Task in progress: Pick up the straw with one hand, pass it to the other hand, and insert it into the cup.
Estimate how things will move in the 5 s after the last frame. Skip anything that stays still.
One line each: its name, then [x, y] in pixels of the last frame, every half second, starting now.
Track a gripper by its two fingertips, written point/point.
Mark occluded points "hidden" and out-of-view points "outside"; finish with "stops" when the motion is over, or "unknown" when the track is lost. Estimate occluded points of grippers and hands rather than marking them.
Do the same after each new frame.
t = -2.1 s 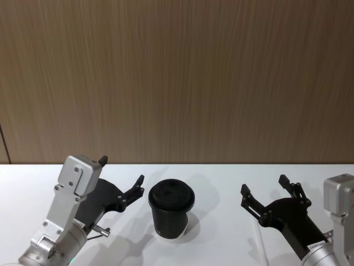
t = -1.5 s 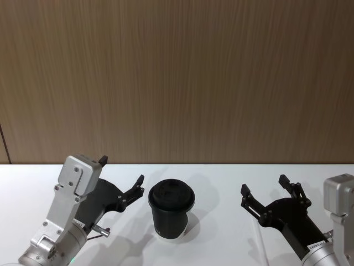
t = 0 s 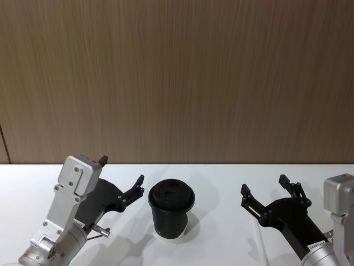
robot's right gripper: [245, 186]/[282, 177] [244, 187]/[280, 177] [243, 194]/[278, 185] [250, 208]/[286, 202] [258, 233]/[293, 226] [262, 251]/[297, 242] [261, 262]/[294, 252] outside/[294, 257] outside/[294, 259] outside/[290, 260] outside

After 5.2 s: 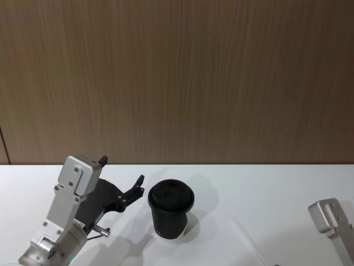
white straw: [258, 254] [257, 253] [265, 241] [268, 212] [259, 178] [244, 155] [223, 153] [205, 151] [198, 154] [195, 154] [195, 154]
robot's left gripper: [106, 157]/[141, 176] [106, 157]/[141, 176] [106, 157]/[141, 176] [106, 157]/[141, 176] [106, 157]/[141, 176] [106, 157]/[141, 176] [106, 157]/[141, 176] [106, 157]/[141, 176] [106, 157]/[141, 176] [100, 151]/[136, 169] [87, 137]/[125, 154]
robot's right gripper: outside outside [277, 260]/[278, 260] [280, 227]/[282, 226] [270, 195]/[271, 195] [255, 173]/[255, 173] [234, 168]/[235, 168] [215, 177]/[215, 176] [208, 179]/[209, 178] [206, 179]/[206, 179] [205, 179]/[206, 179]

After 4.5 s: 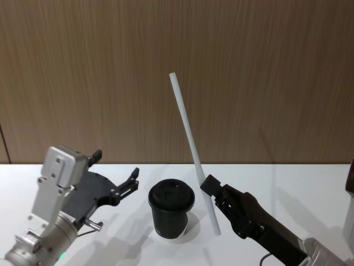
robot's left gripper: [100, 151]/[136, 169] [87, 137]/[125, 154] [79, 131]/[116, 144] [89, 127]/[121, 142] [109, 125]/[135, 143] [127, 124]/[147, 141] [140, 123]/[157, 137] [163, 119]/[181, 131] [178, 114]/[196, 124] [188, 112]/[206, 122] [192, 111]/[204, 117]

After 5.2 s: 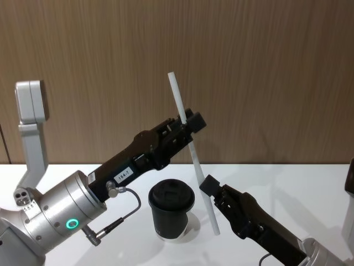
white straw: [194, 154] [192, 153] [188, 153] [181, 150] [161, 144] [145, 121] [148, 123] [150, 124] [154, 125] [161, 126] [172, 128]
robot's left gripper: [192, 112]/[201, 116] [190, 114]/[192, 115] [185, 114]/[186, 115] [179, 113]/[180, 114] [160, 110]/[161, 111] [147, 91]/[149, 92] [149, 87]/[150, 88] [153, 98]/[155, 98] [159, 101]/[161, 102] [167, 103]/[168, 104] [177, 105]/[179, 106]
robot's right gripper: [205, 179]/[206, 179] [205, 179]/[206, 179] [204, 179]/[205, 177] [199, 181]/[204, 172] [198, 186]/[207, 170] stops

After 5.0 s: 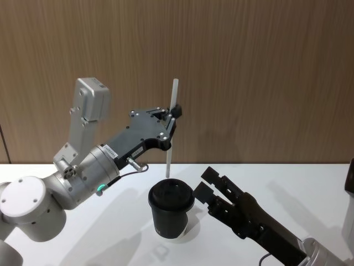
white straw: [172, 128] [182, 135] [186, 139] [184, 134] [181, 131] [178, 130] [177, 131] [177, 132] [177, 134] [177, 136] [178, 138]
robot's left gripper: [177, 105]/[179, 106] [188, 111]/[189, 112] [193, 115]/[194, 116] [190, 110]/[191, 111] [187, 108]/[189, 109] [183, 106]/[184, 107] [183, 107]/[184, 108] [183, 109]/[185, 110] [184, 111]/[185, 111] [183, 113]/[184, 114] [184, 114]/[185, 115]

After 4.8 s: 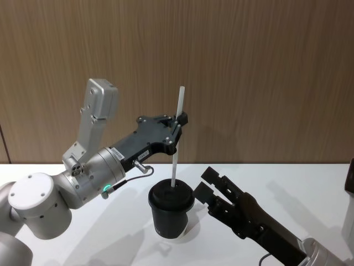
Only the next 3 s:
white straw: [178, 137] [178, 139] [178, 152] [177, 166] [177, 173] stops
robot's left gripper: [184, 114]/[185, 115] [184, 116]/[186, 117] [181, 120]/[186, 124] [172, 117]/[190, 130] [154, 112]/[183, 132] [142, 128]/[172, 149] [139, 149]/[169, 172]
robot's right gripper: [198, 186]/[207, 170] [198, 186]/[207, 170] [198, 186]/[207, 170] [198, 186]/[207, 170] [198, 186]/[207, 170] [197, 190]/[209, 171] [192, 205]/[210, 178]

